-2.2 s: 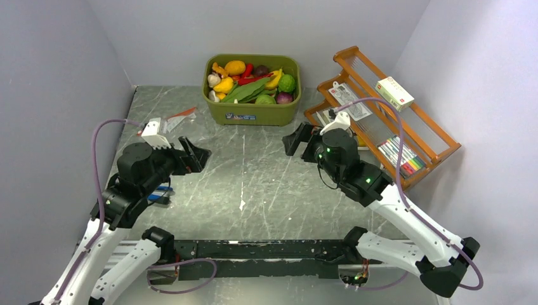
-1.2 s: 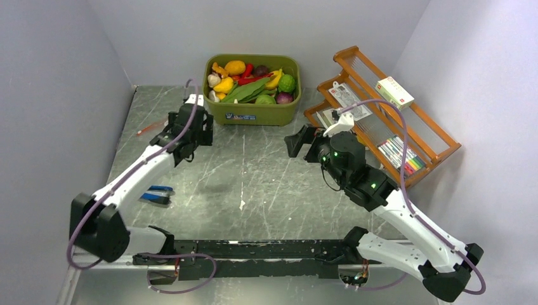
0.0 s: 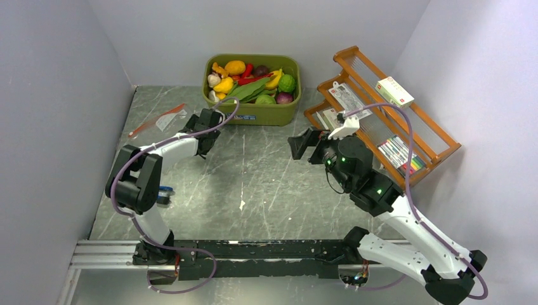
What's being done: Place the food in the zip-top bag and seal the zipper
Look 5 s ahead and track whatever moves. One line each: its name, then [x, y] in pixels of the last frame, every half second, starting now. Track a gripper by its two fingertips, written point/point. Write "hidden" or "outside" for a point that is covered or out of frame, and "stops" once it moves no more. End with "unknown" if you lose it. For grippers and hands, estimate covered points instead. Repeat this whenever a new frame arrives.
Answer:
clear zip-top bag with orange zipper: [166, 132] [167, 132] [175, 136] [202, 145] [234, 156] [248, 160] [252, 168] [255, 169] [255, 169] [256, 169] [258, 161]
robot's left gripper: [183, 135]/[197, 145] [181, 137]/[189, 143] [192, 133]/[193, 134] [213, 141]/[215, 142] [233, 155]/[234, 156] [240, 153]/[240, 154] [241, 168]/[241, 170] [239, 170]/[239, 172] [239, 171]/[239, 173] [238, 170]/[238, 172] [236, 161]/[237, 168]
robot's right gripper: [290, 137]/[315, 138] [291, 139]/[315, 140] [293, 140]/[317, 141] [289, 145]/[312, 144] [270, 154]/[287, 148] [264, 160]/[276, 154] [281, 137]/[288, 135] [282, 143]/[285, 138] [281, 149]/[284, 144] [282, 161]/[282, 155] [283, 161]/[283, 160]

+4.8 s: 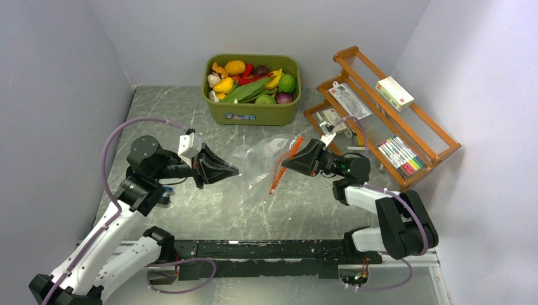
clear zip-top bag with orange zipper: [257, 170] [259, 141] [263, 131] [264, 143] [262, 143] [258, 146] [251, 155] [250, 150] [250, 150] [250, 155] [254, 153]
robot's left gripper: [238, 169]/[238, 171] [216, 143]/[230, 157] [202, 134]/[221, 140] [234, 141]/[247, 153] [250, 145]/[263, 159] [254, 148]/[257, 151] [243, 148]/[245, 149] [241, 147]/[243, 148] [240, 147]/[242, 148] [233, 146]/[235, 147] [225, 143]/[227, 143]
robot's right gripper: [282, 162]/[282, 161] [287, 145]/[287, 144] [272, 139]/[273, 139] [265, 141]/[266, 141] [261, 138]/[261, 138] [259, 139]/[260, 139] [260, 142]/[269, 148] [259, 146]/[268, 155] [253, 149]/[261, 157] [261, 155]/[262, 155] [272, 150]/[272, 150]

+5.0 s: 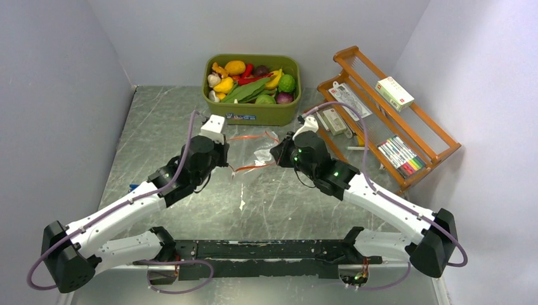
clear zip-top bag with orange zipper: [254, 152] [257, 156] [258, 150] [254, 151] [250, 158] [254, 158] [256, 156] [263, 157] [285, 155] [289, 156] [289, 158]
robot's left gripper: [225, 143]/[228, 143] [238, 149]/[249, 154] [241, 150]/[243, 150] [238, 146]/[240, 146] [240, 150]/[242, 150] [235, 151]/[237, 151] [238, 152]/[240, 152] [235, 150]/[254, 155] [228, 118]/[251, 125] [212, 84]/[231, 87] [208, 72]/[228, 78]
robot's right gripper: [272, 150]/[272, 150] [266, 151]/[267, 151] [275, 146]/[276, 146] [268, 157]/[273, 157] [257, 157]/[262, 159] [269, 159]/[270, 160] [272, 157]/[274, 157] [275, 155]/[276, 155] [297, 148]/[298, 148] [296, 153]/[297, 153] [295, 154]/[296, 154]

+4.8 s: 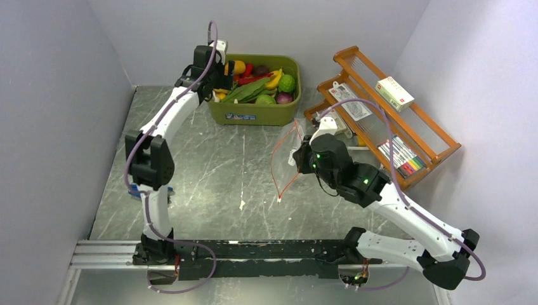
robot's left gripper: [210, 77]/[231, 81] [209, 71]/[226, 75] [211, 80]/[228, 85] [210, 75]/[228, 80] [210, 74]/[227, 78] [210, 78]/[225, 81] [213, 81]/[230, 84] [211, 68]/[226, 71] [210, 83]/[225, 86] stops

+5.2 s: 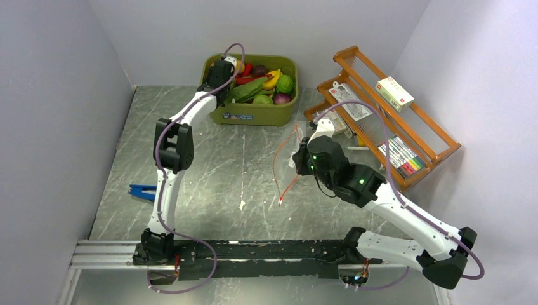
clear zip-top bag with orange zipper: [289, 159] [288, 159] [287, 159] [279, 159] [268, 157] [262, 153] [257, 148] [253, 145] stops
white garlic bulb: hidden hidden hidden [247, 118] [249, 147] [249, 150] [248, 146] [248, 147] [249, 154] [249, 159] [248, 160]
robot's left gripper: [210, 86]/[220, 90] [217, 82]/[224, 84] [224, 68]/[232, 70] [238, 97]/[245, 99] [247, 147]/[248, 149] [247, 152]/[248, 155] [249, 150]/[252, 152] [241, 144]/[249, 147] [236, 149]/[248, 153] [231, 146]/[245, 151] [240, 139]/[252, 143]
robot's right gripper: [294, 156]/[295, 156] [293, 157]/[294, 157] [292, 156]/[293, 156] [282, 156]/[283, 156] [270, 153]/[270, 153] [262, 151]/[263, 151] [258, 146]/[259, 146] [251, 145]/[251, 145] [251, 144]/[252, 144] [255, 143]/[256, 144] [254, 147]/[255, 148]

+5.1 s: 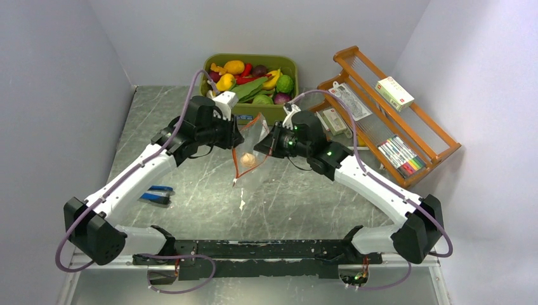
clear zip-top bag with orange zipper: [251, 148] [253, 147] [258, 147] [275, 149] [288, 153] stops
white garlic bulb: [248, 160] [251, 159] [255, 164] [277, 167] [289, 168] [287, 168] stops
robot's left gripper: [240, 138]/[244, 140] [228, 137]/[230, 137] [237, 141]/[239, 141] [238, 130]/[256, 138] [228, 98]/[246, 103] [226, 77]/[240, 81] [224, 79]/[235, 86] [220, 76]/[233, 84] [232, 80]/[241, 86] [237, 83]/[243, 87] [240, 88]/[241, 89]
robot's right gripper: [255, 147]/[256, 148] [265, 140]/[266, 140] [278, 140]/[278, 141] [287, 146]/[288, 146] [295, 149]/[296, 148] stops

